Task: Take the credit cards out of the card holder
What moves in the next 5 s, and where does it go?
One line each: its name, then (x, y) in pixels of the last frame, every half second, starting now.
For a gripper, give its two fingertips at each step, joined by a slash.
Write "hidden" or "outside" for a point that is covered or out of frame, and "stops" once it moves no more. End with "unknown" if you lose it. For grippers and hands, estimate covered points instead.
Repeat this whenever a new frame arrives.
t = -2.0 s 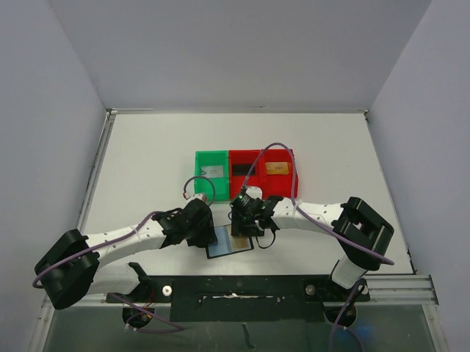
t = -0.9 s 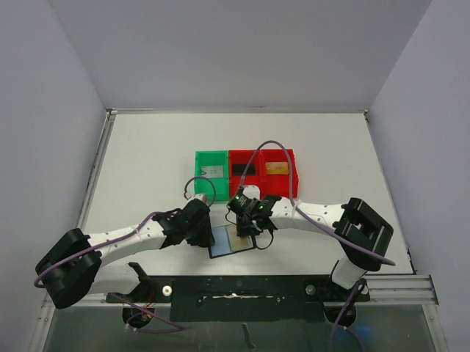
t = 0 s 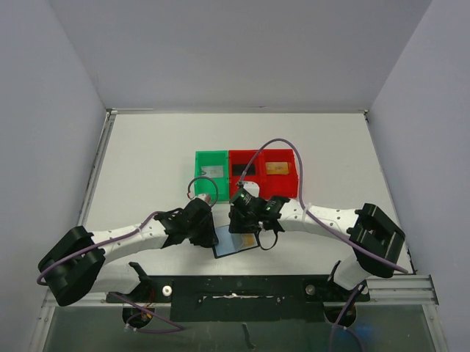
robot's left gripper: (215, 242)/(218, 242) (207, 239)/(214, 238) (206, 237)/(214, 235) (209, 232)/(217, 230) (215, 236)/(223, 234) (215, 239)/(222, 237) (217, 241)/(222, 240) stops
robot's right gripper: (230, 230)/(236, 230) (221, 228)/(229, 229) (235, 213)/(247, 218) (255, 211)/(269, 223) (245, 223)/(258, 233) (228, 224)/(238, 229) (227, 233)/(234, 236) (229, 236)/(232, 237) (233, 236)/(233, 236) (236, 236)/(236, 236) (241, 235)/(241, 235)

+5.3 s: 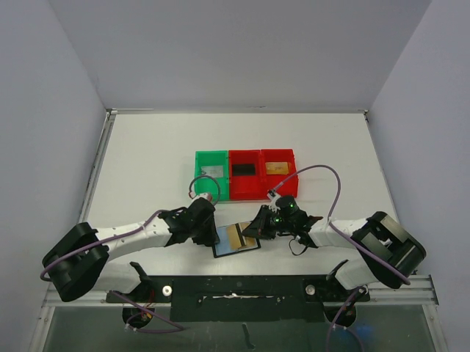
gold card with black stripe: (236, 236) (236, 237) (235, 237) (234, 237) (234, 237) (236, 236) (243, 233) (254, 223) (267, 211) (283, 197) (299, 173)
robot's left gripper: (217, 240)/(218, 240) (220, 232)/(227, 231) (226, 243)/(227, 242) (226, 243)/(227, 242) (227, 242)/(227, 242) (226, 242)/(227, 242) (222, 242)/(223, 242) (232, 234)/(238, 233) (228, 242)/(231, 242) (217, 217)/(227, 217) (168, 196)/(188, 192)
robot's right gripper: (242, 232)/(242, 232) (242, 234)/(242, 234) (242, 235)/(242, 235) (238, 235)/(240, 236) (236, 236)/(237, 236) (236, 236)/(236, 236) (246, 229)/(246, 229) (257, 223)/(257, 223) (269, 212)/(269, 212) (283, 199)/(283, 199) (310, 171)/(310, 171)

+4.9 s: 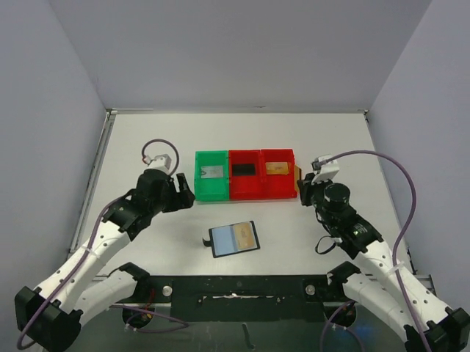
gold card with black stripe: (298, 178) (303, 161) (283, 163) (275, 168) hidden hidden hidden (278, 168) stops
robot's left gripper: (177, 200)/(194, 197) (160, 192)/(181, 188) (156, 194)/(177, 191) (155, 193)/(176, 189) (155, 193)/(176, 190) (155, 194)/(176, 191) (155, 194)/(177, 191) (157, 195)/(178, 192) (160, 194)/(181, 192) (188, 199)/(201, 197) (229, 223)/(234, 222)
robot's right gripper: (299, 181)/(299, 181) (306, 162)/(306, 162) (290, 165)/(290, 165) (281, 166)/(281, 166) (279, 163)/(279, 163) (278, 167)/(279, 165) (279, 170)/(279, 165) (276, 160)/(279, 153) (275, 157)/(299, 150) (257, 201)/(272, 206) (246, 223)/(251, 225)

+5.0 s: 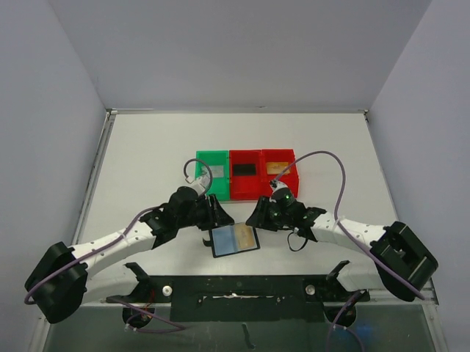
robot's left gripper: (228, 222)/(233, 221) (234, 232)/(238, 231) (233, 241)/(237, 239) (236, 241)/(238, 240) (237, 241)/(237, 241) (233, 240)/(233, 240) (233, 241)/(238, 238) (237, 241)/(241, 238) (239, 241)/(239, 241) (236, 241)/(236, 241) (235, 243)/(235, 243)
robot's right gripper: (246, 223)/(252, 224) (246, 226)/(250, 228) (249, 232)/(252, 233) (249, 231)/(251, 232) (248, 232)/(250, 232) (250, 232)/(251, 232) (253, 234)/(254, 234) (252, 235)/(252, 235) (250, 235)/(251, 235) (252, 236)/(253, 237) (252, 234)/(257, 236)

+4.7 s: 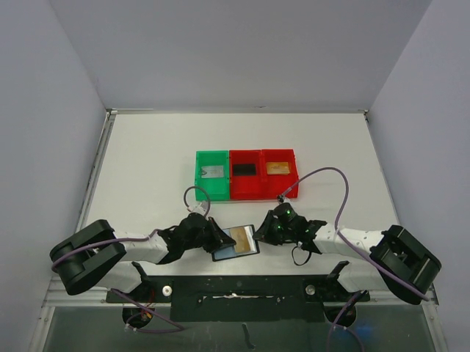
gold card: (240, 240) (240, 241) (240, 241) (240, 241) (239, 241) (236, 241) (234, 242) (234, 243) (232, 242) (232, 238) (233, 231)
robot's left gripper: (235, 242)/(235, 242) (235, 243)/(235, 243) (235, 244)/(236, 243) (233, 243)/(234, 243) (234, 244)/(234, 244) (232, 245)/(232, 245) (228, 247)/(228, 247) (228, 246)/(228, 246) (231, 246)/(231, 246) (224, 241)/(224, 241) (225, 236)/(225, 236)
robot's right gripper: (253, 237)/(254, 237) (247, 232)/(251, 234) (242, 235)/(245, 237) (242, 235)/(245, 237) (242, 235)/(245, 237) (242, 235)/(245, 237) (243, 235)/(247, 236) (236, 237)/(239, 238) (235, 237)/(239, 239) (239, 235)/(244, 237) (244, 219)/(256, 222)

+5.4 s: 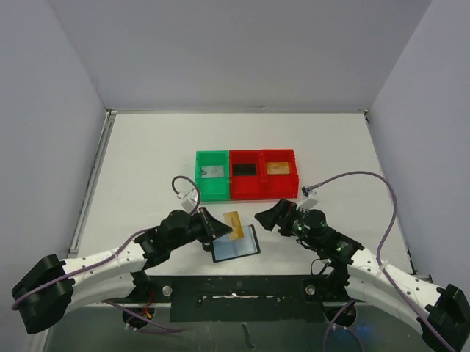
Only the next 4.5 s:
gold card: (234, 225) (234, 215) (230, 208) (233, 214) (237, 217) (246, 209) (264, 188) (277, 172) (274, 170) hidden
robot's left gripper: (232, 229)/(232, 229) (236, 223)/(236, 223) (228, 215)/(228, 215) (230, 218)/(230, 218) (233, 222)/(233, 222) (230, 220)/(234, 219) (201, 204)/(215, 203) (190, 211)/(204, 209) (195, 217)/(209, 215) (197, 218)/(210, 215)
robot's right gripper: (256, 214)/(272, 219) (262, 211)/(272, 217) (256, 214)/(262, 216) (245, 214)/(248, 214) (242, 216)/(242, 216) (245, 213)/(245, 213) (288, 178)/(288, 178) (284, 172)/(284, 172) (283, 167)/(283, 167) (278, 163)/(278, 163)

